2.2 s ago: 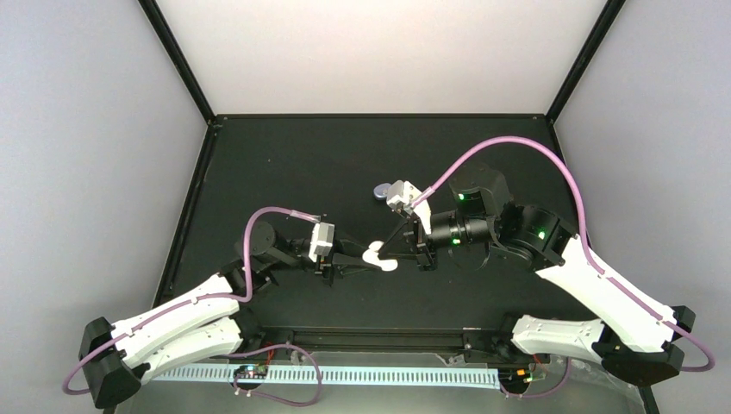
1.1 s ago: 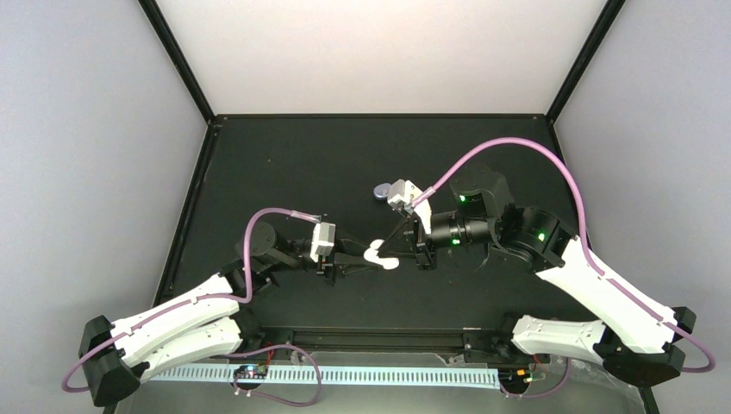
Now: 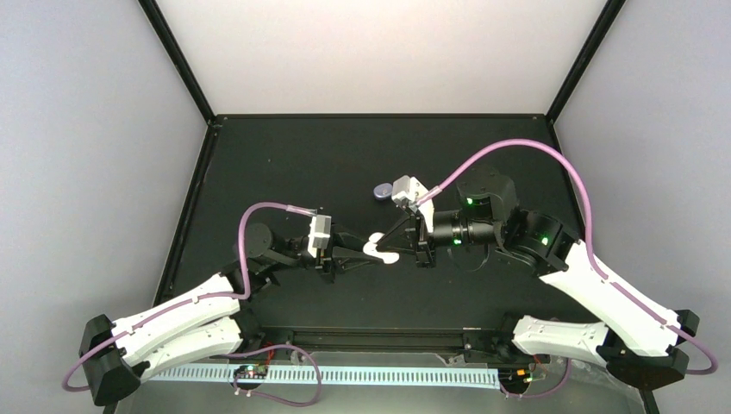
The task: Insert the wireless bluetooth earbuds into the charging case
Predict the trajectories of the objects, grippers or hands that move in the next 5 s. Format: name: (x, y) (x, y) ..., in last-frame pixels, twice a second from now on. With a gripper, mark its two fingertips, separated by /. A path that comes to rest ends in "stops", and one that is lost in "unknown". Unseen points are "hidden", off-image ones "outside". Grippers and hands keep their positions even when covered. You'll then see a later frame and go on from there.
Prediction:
right gripper: (376, 244)/(378, 249) (374, 245)/(376, 250) (374, 240)/(376, 246) (373, 240)/(375, 246) (373, 238)/(375, 244) (378, 232)/(377, 243) (385, 222)/(381, 243) (401, 207)/(391, 225) (392, 221)/(386, 237) (400, 215)/(387, 248) (399, 212)/(381, 250)

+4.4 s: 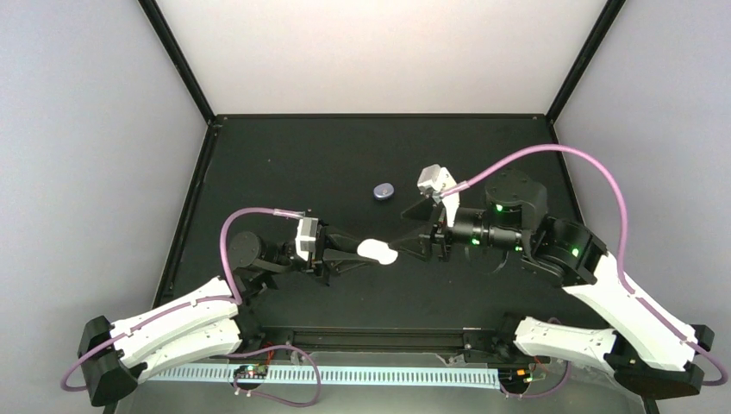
right gripper: (401, 214)/(388, 245) (399, 212)/(382, 250) (404, 207)/(382, 243) (410, 203)/(388, 237) (399, 212)/(390, 245) (380, 239)/(377, 256) (375, 242)/(374, 254) stops

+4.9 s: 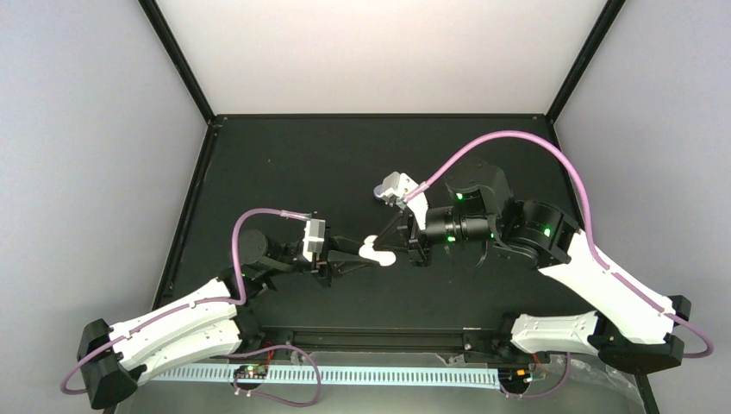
right gripper: (372, 244)/(375, 249) (372, 243)/(373, 248) (370, 242)/(372, 248) (370, 242)/(372, 248) (368, 243)/(370, 249) (371, 238)/(370, 249) (378, 231)/(372, 248) (394, 212)/(382, 244) stops

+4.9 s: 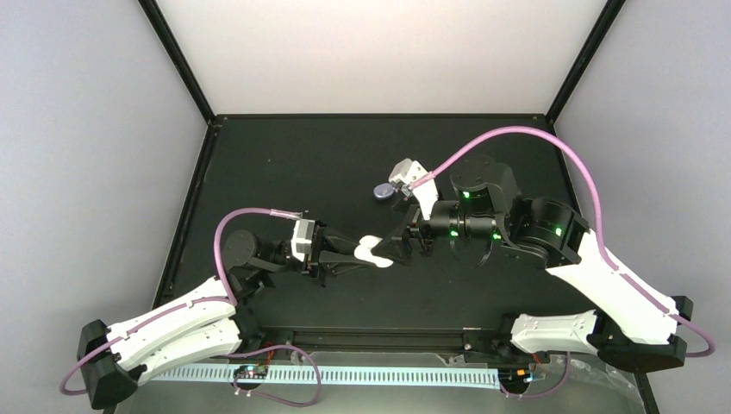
white earbud charging case: (373, 252) (375, 252) (374, 252) (374, 252) (375, 252) (375, 252) (375, 249) (372, 244) (369, 248) (370, 254) (374, 229)
left gripper: (372, 248)/(376, 264) (373, 249)/(376, 264) (373, 250)/(375, 265) (372, 250)/(375, 265) (373, 249)/(376, 264) (373, 248)/(377, 264) (373, 247)/(377, 262) (371, 242)/(375, 258) (368, 247)/(371, 262) (369, 247)/(372, 263) (372, 223)/(379, 237)
right gripper: (391, 208)/(371, 252) (395, 206)/(371, 247) (392, 205)/(370, 246) (390, 205)/(369, 247) (390, 206)/(370, 248) (390, 207)/(370, 248) (389, 207)/(370, 248) (400, 196)/(378, 237) (411, 191)/(385, 223) (398, 206)/(382, 241) (403, 216)/(403, 229)

